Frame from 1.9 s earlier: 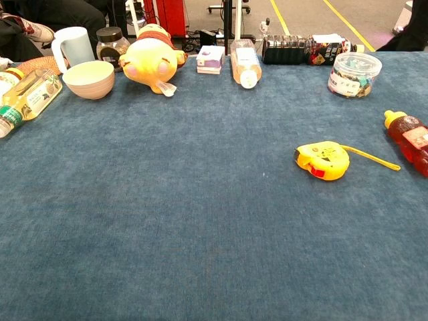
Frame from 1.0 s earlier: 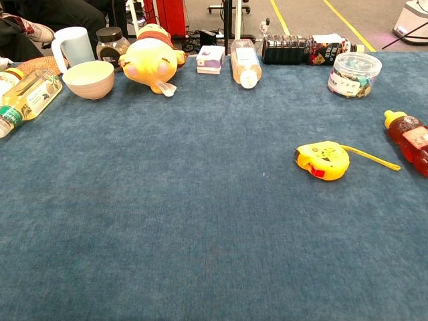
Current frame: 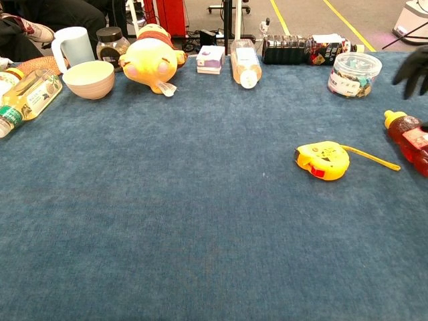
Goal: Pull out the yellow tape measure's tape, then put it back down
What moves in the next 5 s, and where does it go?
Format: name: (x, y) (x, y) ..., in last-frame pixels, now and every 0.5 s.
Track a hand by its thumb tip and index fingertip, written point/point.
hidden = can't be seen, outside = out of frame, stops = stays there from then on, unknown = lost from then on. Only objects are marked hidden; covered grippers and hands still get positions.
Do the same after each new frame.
yellow tape measure: (324, 160) (324, 160) (324, 160) (324, 160) (324, 160) (324, 159) (324, 156) (322, 147) (314, 132) (306, 119) (305, 108)
left robot hand: outside outside outside outside outside outside outside outside (58, 86)/(68, 81) (175, 65)/(177, 81) (206, 81)/(200, 78)
right robot hand: (421, 128)/(394, 83) (341, 143)/(314, 104) (335, 160)/(308, 122) (335, 171)/(310, 132) (334, 175)/(312, 140) (331, 176)/(314, 143) (329, 173)/(315, 139) (328, 165)/(314, 128) (322, 154)/(306, 110) (314, 143)/(299, 95) (313, 132)/(299, 84)

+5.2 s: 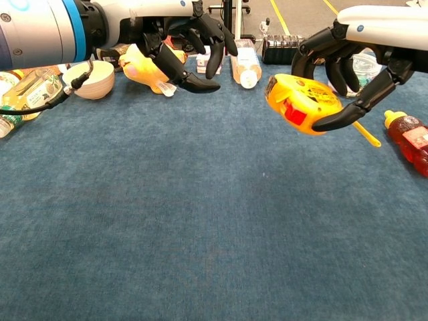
yellow tape measure: (305, 103) (289, 100) (274, 102) (267, 99) (268, 95) (272, 94) (276, 96) (289, 105) (303, 121) (317, 135) (332, 146)
left robot hand: (219, 87)/(209, 77) (231, 90)/(227, 80) (238, 85)/(235, 77) (238, 76)/(236, 70) (239, 75)/(235, 67) (241, 72)/(234, 66) (238, 69)/(229, 64) (219, 76)/(212, 70) (188, 87)/(182, 80) (148, 93)/(143, 86) (108, 101)/(103, 94)
right robot hand: (313, 127)/(299, 79) (298, 124)/(282, 74) (283, 127)/(267, 76) (273, 123)/(260, 71) (274, 119)/(262, 68) (278, 118)/(265, 68) (282, 120)/(269, 69) (297, 129)/(281, 79) (309, 144)/(292, 96) (324, 158)/(305, 111) (340, 169)/(318, 123)

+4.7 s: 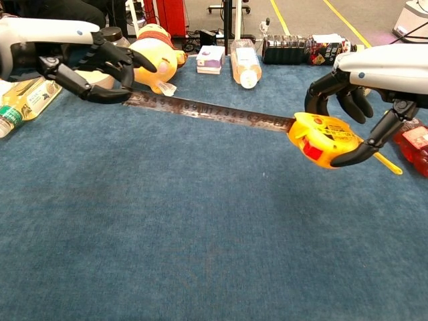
yellow tape measure: (324, 139) (337, 150) (344, 153) (345, 156) (337, 154) (319, 149) (311, 143) (307, 145) (305, 152) (304, 159) (304, 159)
left robot hand: (130, 95)/(126, 88) (92, 105)/(88, 98) (57, 106)/(51, 100) (28, 109)/(22, 102) (43, 110)/(38, 103) (95, 114)/(89, 107) (130, 123)/(148, 101) (78, 92)/(104, 62) outside outside outside
right robot hand: (332, 162)/(312, 116) (346, 174)/(323, 128) (353, 176)/(329, 132) (355, 178)/(330, 134) (346, 176)/(323, 133) (328, 172)/(306, 128) (318, 165)/(300, 122) (314, 165)/(297, 125) (315, 167)/(295, 130) (320, 161)/(299, 129) (332, 135)/(324, 110)

